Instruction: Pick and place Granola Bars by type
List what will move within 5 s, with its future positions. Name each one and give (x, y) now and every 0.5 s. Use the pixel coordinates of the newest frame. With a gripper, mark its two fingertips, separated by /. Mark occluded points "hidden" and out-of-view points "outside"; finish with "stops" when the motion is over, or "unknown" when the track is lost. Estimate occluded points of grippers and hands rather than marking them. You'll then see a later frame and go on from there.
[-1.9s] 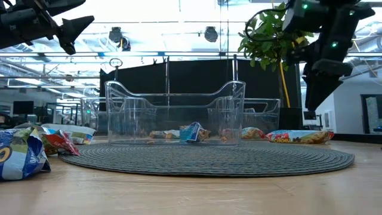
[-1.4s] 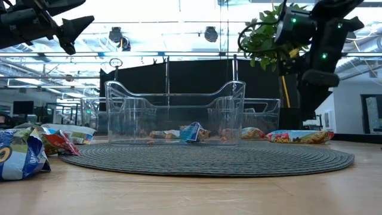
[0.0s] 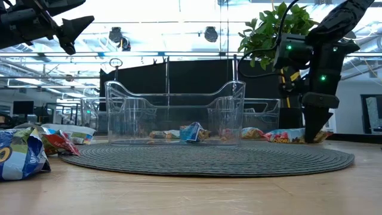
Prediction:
Chewy granola bar: (298, 136) (306, 122) (294, 58) (276, 28) (251, 15) (220, 23) (215, 59) (221, 74) (230, 90) (235, 102) (236, 106)
robot's right gripper: (304, 131)/(304, 130) (316, 117)/(316, 117) (306, 58)/(305, 59) (288, 21)/(288, 21) (265, 16)/(265, 16) (230, 27)/(230, 27) (223, 62)/(224, 62) (228, 69)/(229, 69) (238, 87)/(239, 86) (243, 98)/(243, 98) (244, 100)/(244, 100)

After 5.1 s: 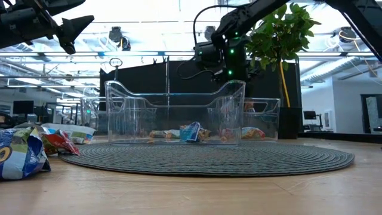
Chewy granola bar: (236, 107) (237, 114) (236, 115) (236, 117) (239, 133) stops
robot's right gripper: (244, 101)/(244, 101) (244, 107)/(244, 107) (244, 109)/(245, 108) (243, 110)/(246, 107) (243, 111)/(248, 106) (245, 107)/(250, 101) (226, 71)/(231, 67) (228, 36)/(227, 35) outside/(277, 2) outside outside

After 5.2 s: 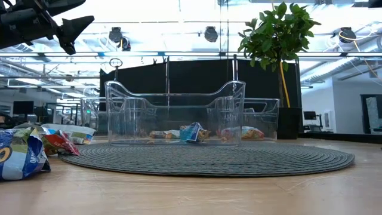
robot's right gripper: outside outside outside outside outside outside outside (352, 7)/(352, 7) outside outside outside

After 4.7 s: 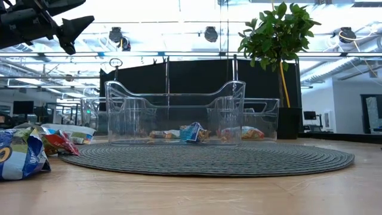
robot's left gripper: (94, 16)/outside (93, 14)/outside outside outside outside outside outside outside outside outside outside

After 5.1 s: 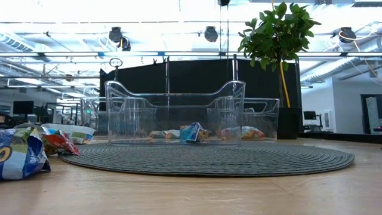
brown and white granola bar: hidden hidden hidden hidden hidden hidden hidden hidden (163, 8) (145, 39) (136, 74)
robot's left gripper: outside outside outside outside outside outside outside outside outside (148, 27)/(148, 28) (141, 66)/(141, 66)

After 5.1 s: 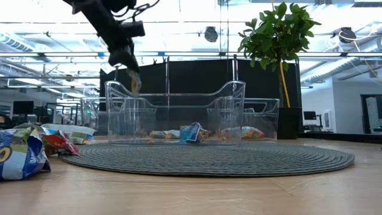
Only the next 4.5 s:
brown and white granola bar: (134, 81) (135, 99) (135, 116) (135, 129) stops
robot's left gripper: (141, 71)/(141, 72) (136, 102)/(137, 102) (143, 117)/(143, 118) (146, 104)/(150, 110) (156, 78)/(161, 84) (163, 49)/(169, 49) (154, 7)/outside outside outside outside
robot's right gripper: outside outside outside outside outside outside outside outside outside outside/(309, 4)

